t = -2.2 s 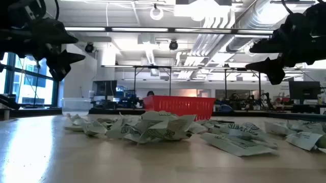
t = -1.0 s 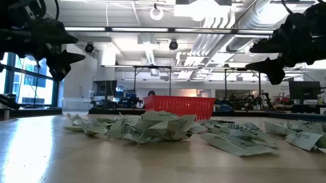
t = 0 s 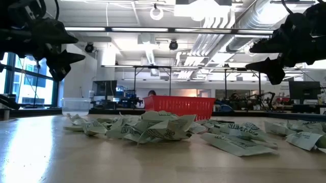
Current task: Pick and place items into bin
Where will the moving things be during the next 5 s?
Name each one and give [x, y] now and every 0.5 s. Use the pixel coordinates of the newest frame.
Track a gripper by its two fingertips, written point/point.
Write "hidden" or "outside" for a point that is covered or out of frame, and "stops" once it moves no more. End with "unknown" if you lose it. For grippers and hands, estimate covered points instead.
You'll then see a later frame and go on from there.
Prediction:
pale green snack packet: [312, 127] [312, 127] [312, 127] [312, 127] [312, 127] [312, 127] [312, 127] [312, 127] [312, 127] [312, 127] [290, 124]
robot's left gripper: [84, 59]/[76, 41] [84, 59]/[76, 41] [87, 56]/[82, 37] [93, 54]/[93, 35] [88, 71]/[91, 53] [91, 67]/[93, 49] [92, 62]/[94, 44] [92, 63]/[94, 46] [91, 67]/[94, 50] [90, 70]/[93, 53] [90, 70]/[94, 53]
robot's right gripper: [250, 51]/[247, 66] [250, 51]/[247, 65] [244, 59]/[247, 70] [244, 56]/[248, 68] [244, 55]/[247, 66] [245, 41]/[246, 55] outside/[257, 11] [299, 66]/[310, 80] [316, 107]/outside [316, 137]/outside [284, 131]/[285, 131]

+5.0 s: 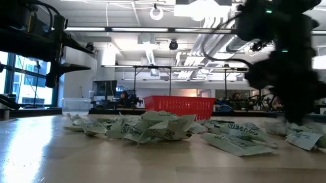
pale green snack packet: [290, 124] [197, 77] hidden hidden hidden hidden hidden hidden hidden hidden hidden
robot's left gripper: [90, 70]/[94, 53] [90, 70]/[94, 54] [88, 65]/[90, 46] [94, 68]/[93, 50] [109, 100]/[107, 94] [108, 110]/[100, 111] [106, 120]/[103, 123] [117, 107]/[117, 107] [161, 67]/[161, 67] [166, 80]/[169, 77] [125, 75]/[128, 71]
robot's right gripper: [284, 131]/[285, 131] [190, 76]/[190, 76] [178, 86]/[181, 90] [214, 62]/[217, 62] [246, 72]/[247, 68] [268, 93]/[271, 89] [258, 96]/[263, 93] [256, 95]/[262, 93] [263, 94]/[268, 91] [269, 96]/[262, 91] [238, 117]/[225, 111]

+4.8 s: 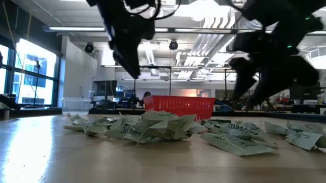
pale green snack packet: [235, 123] [236, 122] [231, 111] [215, 88] [188, 84] hidden hidden hidden hidden hidden hidden
pale green snack packet: [110, 121] [110, 121] [110, 121] [110, 121] [110, 121] [110, 121] [110, 121] [110, 121] [110, 121] [118, 111] [128, 100]
robot's left gripper: [135, 78]/[138, 74] [114, 77]/[117, 74] [112, 76]/[116, 75] [96, 82]/[99, 75] [93, 90]/[95, 81] [100, 90]/[99, 83] [114, 106]/[107, 104] [114, 117]/[105, 118] [111, 118]/[108, 118] [113, 120]/[96, 123] [111, 126]/[105, 127]
robot's right gripper: [245, 106]/[231, 100] [240, 129]/[227, 123] [248, 128]/[247, 128] [219, 89]/[219, 89] [183, 91]/[183, 91] [187, 81]/[187, 82] [222, 85]/[221, 83] [227, 85]/[228, 83] [228, 86]/[229, 83] [230, 86]/[230, 84] [232, 87]/[234, 84]

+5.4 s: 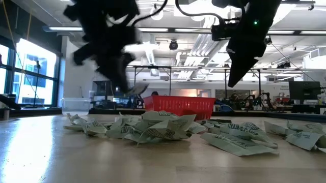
pale green snack packet: [115, 121] [115, 121] [115, 121] [115, 121] [110, 97] hidden hidden hidden hidden hidden hidden
robot's left gripper: [131, 90]/[130, 90] [115, 90]/[114, 89] [119, 100]/[115, 97] [115, 124]/[109, 125] [103, 105]/[101, 105] [170, 81]/[168, 80] [128, 97]/[128, 95] [125, 114]/[133, 115] [103, 99]/[105, 100] [97, 108]/[97, 109] [86, 105]/[85, 107]
robot's right gripper: [230, 86]/[233, 82] [234, 83]/[236, 77] [233, 83]/[235, 77] [234, 83]/[236, 78] [234, 83]/[236, 77] [240, 82]/[241, 75] [254, 89]/[254, 84] [258, 106]/[256, 103] [297, 99]/[270, 103] outside/[297, 121] outside/[291, 137]

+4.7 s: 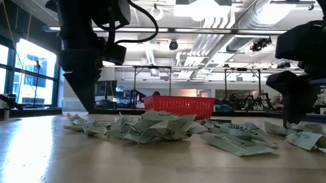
pale green snack packet: [304, 128] [301, 127] [259, 94] [199, 84] hidden hidden hidden hidden hidden hidden hidden
pale green snack packet: [77, 120] [77, 120] [77, 120] [76, 121] [74, 121] [72, 122] [77, 118] [113, 95] hidden hidden hidden
robot's left gripper: [92, 109]/[91, 111] [84, 104]/[83, 106] [78, 106]/[79, 106] [85, 119]/[86, 114] [83, 119]/[69, 119] [82, 111]/[73, 104] [79, 128]/[73, 130] [104, 110]/[103, 111] [172, 91]/[172, 90] [144, 75]/[144, 71] [127, 111]/[134, 111]
robot's right gripper: outside/[288, 131] [318, 146]/[297, 140] [258, 96]/[258, 96] [192, 82]/[192, 82] [191, 80]/[192, 83] [226, 79]/[227, 77] [236, 92]/[238, 87] [235, 91]/[237, 87] [235, 80]/[241, 78] [243, 88]/[245, 85] [255, 105]/[253, 101]

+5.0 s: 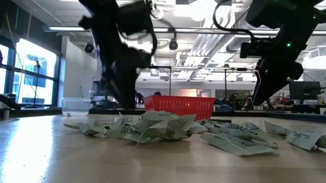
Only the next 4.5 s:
pale green snack packet: [220, 123] [220, 123] [220, 123] [220, 123] [220, 123] [224, 110] [230, 95] hidden hidden hidden
robot's left gripper: [127, 111]/[134, 111] [132, 123]/[135, 124] [153, 76]/[154, 75] [169, 87]/[174, 85] [135, 79]/[139, 75] [124, 81]/[125, 79] [123, 82]/[124, 80] [118, 81]/[119, 78] [126, 79]/[130, 71] [113, 82]/[115, 75]
robot's right gripper: [255, 105]/[253, 101] [254, 105]/[255, 101] [250, 103]/[252, 100] [236, 92]/[232, 93] [237, 118]/[228, 117] [219, 129]/[219, 129] [243, 111]/[243, 112] [193, 79]/[194, 81] [225, 71]/[223, 79] [213, 103]/[213, 103]

